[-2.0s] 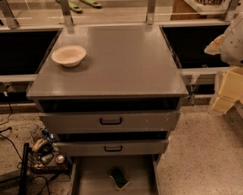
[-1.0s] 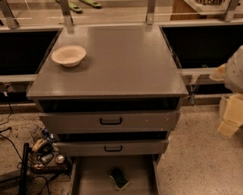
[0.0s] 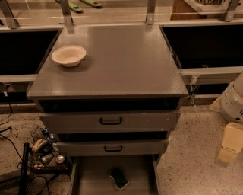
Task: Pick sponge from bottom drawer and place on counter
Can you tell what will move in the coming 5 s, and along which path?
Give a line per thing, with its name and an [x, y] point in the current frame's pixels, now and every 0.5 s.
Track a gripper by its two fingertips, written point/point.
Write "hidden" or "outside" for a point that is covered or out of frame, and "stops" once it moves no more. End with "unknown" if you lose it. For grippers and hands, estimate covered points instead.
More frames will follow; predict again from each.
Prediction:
robot gripper: [222, 164]/[210, 107] [216, 159]/[211, 108] [208, 155]/[213, 110] [205, 157]/[212, 112] [196, 159]/[205, 116] [189, 162]/[198, 119] [187, 164]/[196, 120] [184, 163]/[195, 121] [183, 162]/[195, 121] [178, 162]/[191, 122] [176, 161]/[190, 122]

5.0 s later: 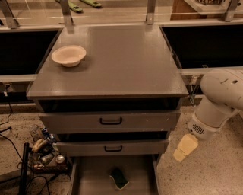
robot gripper: [176, 161]/[190, 122] [176, 161]/[190, 123] [169, 161]/[184, 126] [167, 161]/[182, 127] [166, 165]/[181, 130] [165, 169]/[180, 134] [164, 174]/[178, 139] [165, 182]/[181, 146] [166, 190]/[183, 153] [159, 176]/[178, 145] [155, 172]/[175, 144]

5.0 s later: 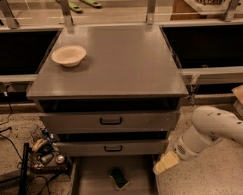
robot gripper: [155, 172]/[175, 144] [155, 175]/[175, 149] [153, 183]/[173, 158] [149, 188]/[168, 163] [140, 182]/[159, 157] [139, 183]/[159, 159] [136, 184]/[156, 164] [135, 183]/[156, 165] [135, 181]/[156, 165] [133, 178]/[155, 165] [129, 171]/[152, 165]

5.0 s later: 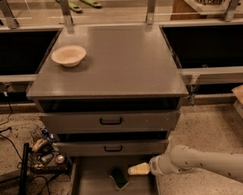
robot gripper: [129, 171]/[152, 165] [127, 175]/[149, 167] [125, 176]/[146, 169] [123, 176]/[143, 169] [120, 176]/[141, 169] [117, 175]/[138, 169] [114, 179]/[133, 171] [111, 180]/[131, 173] [109, 180]/[129, 174] [107, 180]/[127, 174] [105, 180]/[125, 175]

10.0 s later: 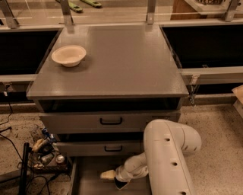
green and yellow sponge: [119, 179] [118, 179] [118, 179] [116, 179] [111, 179] [108, 178] [108, 178] [108, 177] stops
robot gripper: [101, 176]/[122, 176] [100, 176]/[121, 177] [99, 178]/[121, 177] [101, 178]/[119, 177] [104, 179]/[114, 178] [108, 179]/[111, 178] [108, 179]/[111, 178] [107, 178]/[110, 177] [107, 176]/[110, 176] stops

